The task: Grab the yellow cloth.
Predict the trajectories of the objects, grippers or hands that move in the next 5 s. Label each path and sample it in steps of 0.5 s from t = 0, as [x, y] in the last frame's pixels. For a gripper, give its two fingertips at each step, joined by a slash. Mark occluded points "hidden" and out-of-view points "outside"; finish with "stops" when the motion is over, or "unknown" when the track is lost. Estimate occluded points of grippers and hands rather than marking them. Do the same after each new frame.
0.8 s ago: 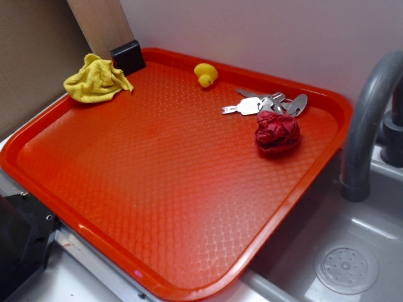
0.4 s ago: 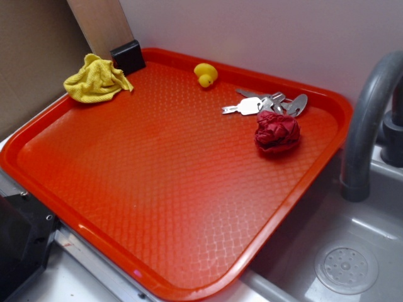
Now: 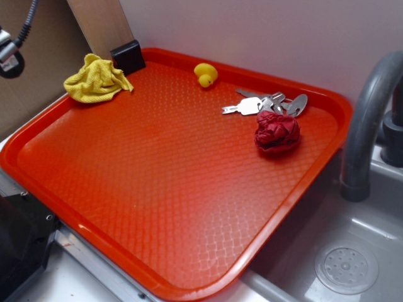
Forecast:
yellow cloth: [96, 81] [96, 81] [96, 81] [96, 81] [96, 81] [101, 77] [105, 74] [108, 73] [110, 73] [103, 78] [92, 84]
robot's right gripper: outside/[13, 59] [17, 70]/[44, 74] [36, 67]/[60, 69] [37, 65]/[61, 67] [76, 91]/[109, 87] [81, 90]/[114, 87] [88, 81]/[119, 81] [93, 76]/[117, 76] [98, 81]/[109, 81] [100, 84]/[108, 85] [78, 86]/[86, 87]

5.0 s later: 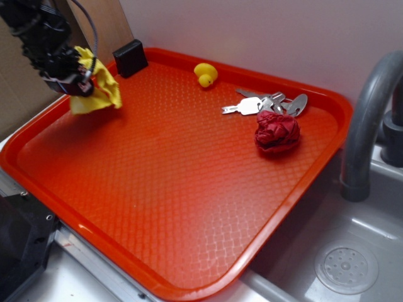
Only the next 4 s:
yellow cloth: [92, 84] [94, 100] [94, 105] [94, 108] [96, 109] [99, 107] [97, 107] [84, 95] [76, 54]
robot's right gripper: [78, 86]/[86, 87] [62, 79]/[75, 79] [65, 78]/[94, 81] [79, 88]/[110, 91] [89, 102]/[118, 109] [94, 104]/[115, 108] [97, 104]/[110, 107] [81, 91]/[91, 93] [84, 14]/[93, 15]

